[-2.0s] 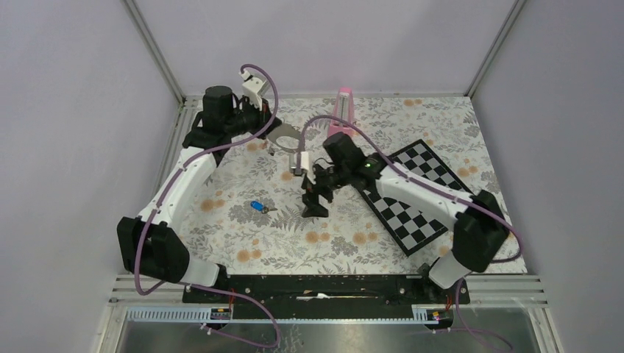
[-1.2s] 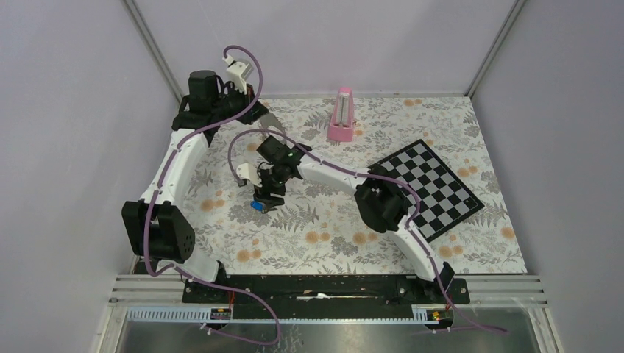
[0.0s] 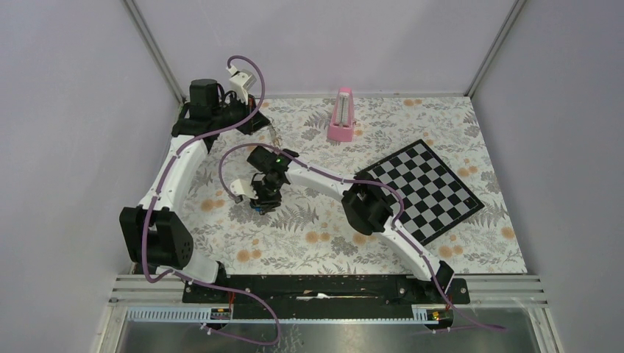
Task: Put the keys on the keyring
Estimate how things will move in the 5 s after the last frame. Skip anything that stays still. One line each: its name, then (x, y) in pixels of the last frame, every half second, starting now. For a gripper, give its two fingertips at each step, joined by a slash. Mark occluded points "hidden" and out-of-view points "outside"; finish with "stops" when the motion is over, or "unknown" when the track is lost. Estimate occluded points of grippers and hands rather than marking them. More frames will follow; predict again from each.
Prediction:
blue-headed key: (260, 207) (260, 207) (260, 207) (261, 208) (262, 209) (263, 211) (288, 202) (314, 194) (327, 186) stops
metal keyring holder with tagged keys: (276, 137) (275, 137) (275, 138) (275, 139) (275, 140) (275, 140) (288, 154) (302, 168) (308, 177) (312, 182) (318, 188)
robot's left gripper: (269, 121)/(269, 121) (269, 123)/(269, 123) (269, 123)/(269, 123) (269, 124)/(269, 124) (269, 124)/(269, 124) (269, 126)/(269, 126) (270, 121)/(270, 121) (292, 136)/(292, 136) (304, 156)/(304, 156) (307, 162)/(307, 162) (319, 177)/(318, 177)
robot's right gripper: (266, 211)/(264, 205) (264, 210)/(262, 205) (264, 212)/(262, 208) (263, 211)/(262, 208) (263, 210)/(262, 209) (265, 211)/(265, 211) (290, 217)/(290, 217) (316, 209)/(316, 209) (330, 192)/(330, 192) (336, 188)/(336, 188) (332, 184)/(332, 184)

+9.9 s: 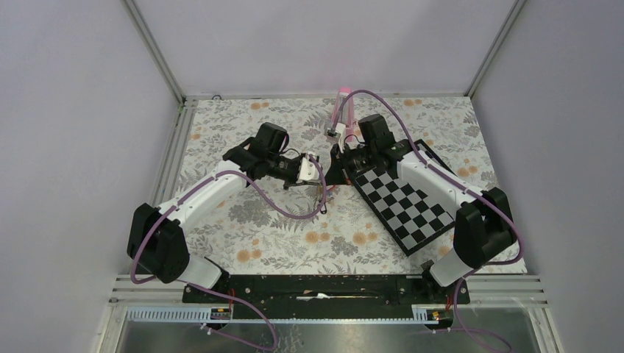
metal keyring holder with tagged keys: (325, 195) (325, 195) (324, 195) (326, 197) (330, 200) (333, 201) (333, 200) (333, 203) stops
robot's left gripper: (319, 184)/(319, 184) (319, 184)/(319, 184) (321, 183)/(321, 183) (323, 183)/(323, 183) (332, 180)/(332, 180) (335, 178)/(335, 178) (334, 179)/(334, 179) (334, 181)/(334, 181) (335, 176)/(334, 182) (336, 180)/(334, 189) (338, 185)/(337, 190)
robot's right gripper: (323, 183)/(323, 183) (323, 183)/(323, 183) (325, 184)/(325, 184) (328, 188)/(330, 183) (337, 188)/(338, 178) (338, 188)/(339, 180) (337, 187)/(338, 180) (335, 184)/(335, 184) (337, 186)/(337, 186) (338, 192)/(338, 192) (338, 191)/(338, 191)

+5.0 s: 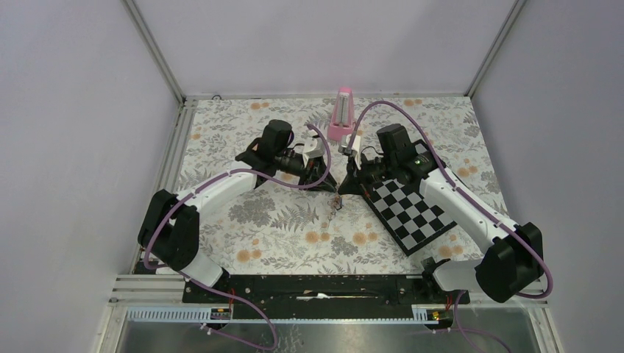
blue-headed key: hidden hidden hidden hidden hidden (342, 196) hidden hidden (344, 209) stops
robot's right gripper: (338, 191)/(338, 191) (339, 191)/(339, 191) (339, 189)/(339, 186) (345, 181)/(347, 172) (342, 186)/(343, 176) (339, 183)/(339, 177) (339, 184)/(339, 182) (340, 183)/(340, 183) (341, 195)/(341, 195) stops

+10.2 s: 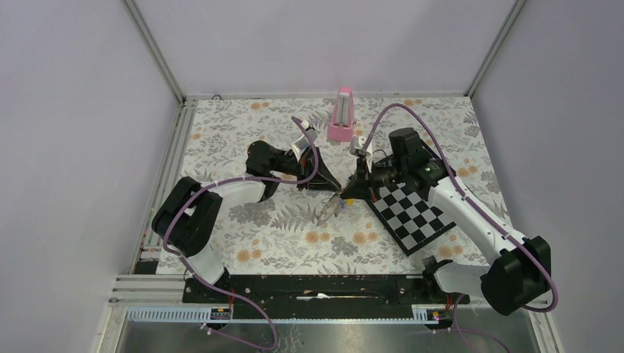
metal keyring holder with tagged keys: (331, 207) (335, 207) (335, 208) (336, 206) stops
robot's right gripper: (341, 196)/(341, 196) (344, 197)/(345, 190) (344, 193)/(345, 185) (341, 189)/(341, 187) (345, 187)/(345, 187) (347, 188)/(347, 188) (346, 188)/(346, 188) (346, 188)/(346, 188) (346, 189)/(346, 189) (350, 187)/(353, 176) (346, 192)/(347, 180)

